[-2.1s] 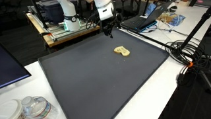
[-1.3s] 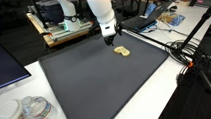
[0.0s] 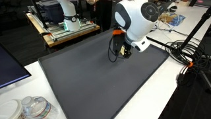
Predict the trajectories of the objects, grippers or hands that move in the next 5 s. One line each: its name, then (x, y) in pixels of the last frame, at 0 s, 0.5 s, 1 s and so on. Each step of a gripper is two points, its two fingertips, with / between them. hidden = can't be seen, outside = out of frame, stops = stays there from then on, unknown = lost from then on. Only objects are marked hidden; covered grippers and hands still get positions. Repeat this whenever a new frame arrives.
gripper: (123, 56)/(123, 45) (129, 54)/(126, 44) (133, 53)/(128, 44) (136, 51)/(132, 43) (139, 51)/(136, 45) (136, 46)/(136, 42) (134, 42)/(136, 40) (132, 39)/(134, 39) (125, 35)/(128, 34) (120, 34)/(124, 31) (116, 38)/(121, 32)

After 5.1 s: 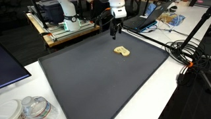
slice of bread: (122, 51) (122, 51) (122, 51) (122, 51) (122, 52) (122, 52) (123, 52) (123, 52) (124, 50) (126, 48) (126, 48)
gripper: (114, 39)/(120, 33) (112, 44)/(118, 39) (114, 50)/(120, 45) (117, 53)/(122, 49) (118, 55)/(122, 51) (121, 53)/(122, 52) (121, 53)/(122, 52) (121, 53)/(122, 52) (121, 53)/(122, 52) (121, 52)/(124, 49) (121, 48)/(126, 44)

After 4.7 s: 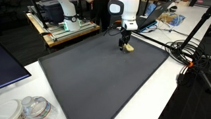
gripper: (121, 50)/(125, 46) (121, 49)/(126, 44) (118, 50)/(125, 45) (121, 46)/(127, 42) (124, 43)/(127, 40) (126, 43)/(127, 42) (127, 42)/(128, 42) (128, 41)/(127, 44) (128, 41)/(128, 44) (130, 41)/(130, 43) (131, 39)/(133, 41)

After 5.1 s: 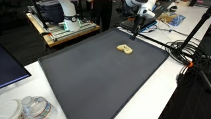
gripper: (131, 39)/(133, 40) (130, 38)/(134, 36) (129, 37)/(134, 34) (126, 41)/(132, 35) (122, 44)/(129, 36) (119, 46)/(126, 37) (117, 49)/(124, 39) (117, 51)/(123, 41) (118, 51)/(123, 41) (118, 50)/(124, 40) (118, 52)/(123, 42)

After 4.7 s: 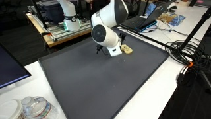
gripper: (118, 51)/(124, 41) (117, 53)/(122, 43) (120, 50)/(125, 40) (118, 47)/(124, 37) (112, 44)/(120, 35) (110, 42)/(118, 34) (113, 39)/(119, 32) (114, 37)/(119, 32) (114, 39)/(118, 35) (117, 40)/(120, 36) (132, 32)/(133, 28)

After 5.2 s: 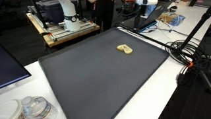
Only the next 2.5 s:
gripper: (134, 33)/(135, 28) (135, 42)/(136, 38) (134, 49)/(135, 45) (134, 50)/(135, 46) (139, 47)/(141, 43) (139, 38)/(143, 35)

